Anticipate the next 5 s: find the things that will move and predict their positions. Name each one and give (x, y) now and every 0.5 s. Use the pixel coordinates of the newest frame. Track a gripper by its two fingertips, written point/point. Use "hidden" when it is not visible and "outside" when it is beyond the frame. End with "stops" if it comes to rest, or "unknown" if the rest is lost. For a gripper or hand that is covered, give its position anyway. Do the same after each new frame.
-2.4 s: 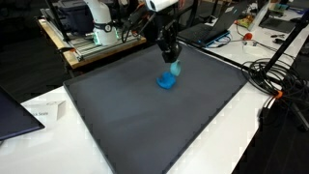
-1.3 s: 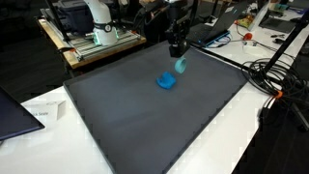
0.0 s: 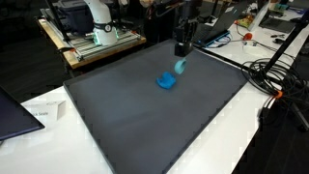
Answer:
teal measuring scoop: (181, 64) (181, 69) (180, 73) (179, 74) (179, 76) (178, 78) (178, 79) (181, 77) (182, 72) stops
gripper: (182, 51)/(187, 48) (183, 58)/(187, 56) (184, 59)/(188, 58) (185, 58)/(188, 59) (186, 60)/(188, 62) (186, 62)/(187, 65) (186, 64)/(187, 67) (190, 62)/(190, 65) (191, 56)/(192, 59) (190, 56)/(193, 57) (189, 59)/(193, 57)

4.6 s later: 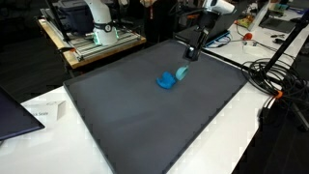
teal measuring scoop: (183, 71) (183, 72) (180, 73) (178, 74) (177, 75) (176, 78) (175, 81) (175, 82) (175, 83) (176, 80) (173, 74)
gripper: (190, 56)/(194, 57) (188, 59)/(192, 58) (183, 62)/(188, 59) (179, 65)/(185, 60) (176, 68)/(182, 62) (174, 73)/(180, 65) (169, 79)/(175, 71) (165, 83)/(170, 75) (165, 85)/(170, 77) (168, 78)/(173, 69) (166, 68)/(172, 60)

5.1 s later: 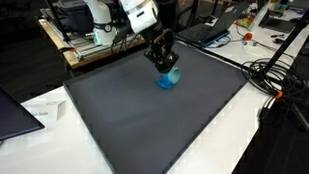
teal measuring scoop: (173, 73) (166, 67) (165, 62) (165, 62) (163, 63) (164, 62) (165, 61) (168, 59) (173, 53) stops
gripper: (165, 67)/(171, 59) (158, 57)/(164, 51) (157, 49)/(164, 45) (158, 49)/(164, 45) (155, 50)/(162, 47) (157, 49)/(163, 46) (159, 49)/(164, 45) (162, 46)/(167, 43) (170, 37)/(173, 35) stops

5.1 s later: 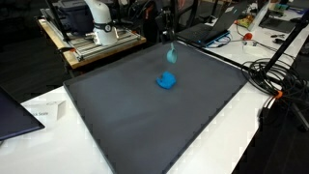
teal measuring scoop: (172, 54) (171, 55) (172, 58) (172, 60) (170, 63) (170, 65) (173, 68) (175, 71) stops
gripper: (169, 39)/(172, 37) (168, 41)/(172, 39) (169, 44)/(172, 42) (169, 46)/(173, 44) (167, 49)/(171, 46) (168, 51)/(171, 48) (170, 55)/(173, 52) (175, 58)/(179, 56) (176, 59)/(180, 58) stops

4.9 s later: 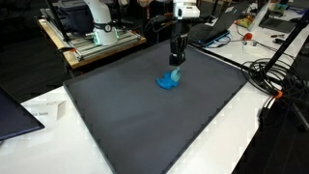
teal measuring scoop: (176, 73) (174, 72) (168, 68) (167, 63) (174, 58) (182, 57) (180, 60) (180, 59) (181, 57) (180, 58) (180, 62)
gripper: (176, 61)/(180, 59) (174, 61)/(178, 58) (170, 57)/(173, 54) (170, 52)/(173, 49) (176, 44)/(180, 41) (183, 43)/(186, 40) (180, 46)/(184, 43) (181, 43)/(184, 42) (184, 40)/(185, 40) (184, 41)/(184, 42) (184, 46)/(184, 48)

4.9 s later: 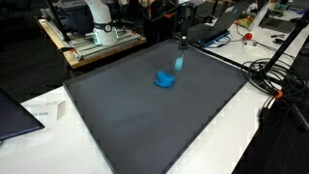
teal measuring scoop: (180, 61) (180, 65) (182, 66) (182, 66) (181, 67) (179, 69) (179, 67) (179, 65) (181, 64) (181, 65) (180, 67)
gripper: (184, 45)/(184, 47) (184, 49)/(183, 51) (186, 50)/(184, 52) (186, 50)/(185, 52) (184, 52)/(183, 54) (183, 54)/(182, 56) (183, 52)/(182, 55) (185, 50)/(183, 52) (187, 48)/(185, 49) (187, 51)/(185, 50) (185, 54)/(184, 51)

